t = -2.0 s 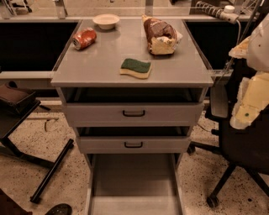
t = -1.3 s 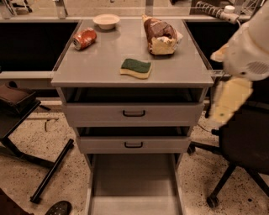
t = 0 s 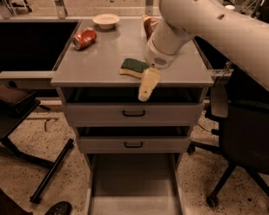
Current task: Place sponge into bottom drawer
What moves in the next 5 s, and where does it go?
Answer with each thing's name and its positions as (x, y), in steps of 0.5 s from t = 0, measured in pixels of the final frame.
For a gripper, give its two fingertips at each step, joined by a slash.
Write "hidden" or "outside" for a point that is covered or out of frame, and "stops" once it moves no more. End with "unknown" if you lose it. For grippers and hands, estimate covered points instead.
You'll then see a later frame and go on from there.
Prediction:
green and yellow sponge: (136, 68) (136, 68) (135, 68) (135, 68) (135, 66) (135, 65) (135, 65) (136, 66) (145, 55) (147, 50) (136, 80)
robot gripper: (143, 99)/(148, 50) (144, 88)/(149, 47) (144, 83)/(148, 48) (143, 78)/(147, 50) (144, 76)/(147, 55) (144, 74)/(147, 59) (145, 72)/(147, 59) (145, 73)/(147, 60) (155, 65)/(156, 49) (158, 65)/(162, 47) (145, 94)/(150, 75)

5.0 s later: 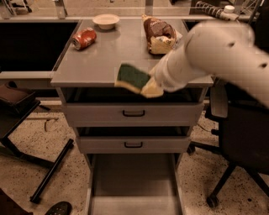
green and yellow sponge: (136, 80) (135, 95) (135, 110) (134, 132) (129, 146) (131, 163) (133, 176) (132, 176) (133, 180) (138, 188) (140, 192)
robot gripper: (145, 94)/(150, 75) (144, 108)/(149, 90) (143, 123)/(148, 105) (140, 146)/(147, 130) (134, 159)/(142, 144) (135, 176)/(142, 162) (137, 189)/(143, 176) (134, 190)/(141, 178) (135, 194)/(142, 182) (140, 201)/(147, 189) (142, 204)/(149, 193)

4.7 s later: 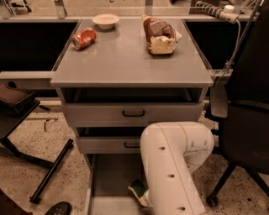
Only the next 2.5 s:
robot gripper: (142, 203)/(148, 192) (142, 205)/(149, 194) (143, 206)/(149, 196) (143, 206)/(149, 196) (140, 209)/(152, 195) (136, 211)/(154, 193)

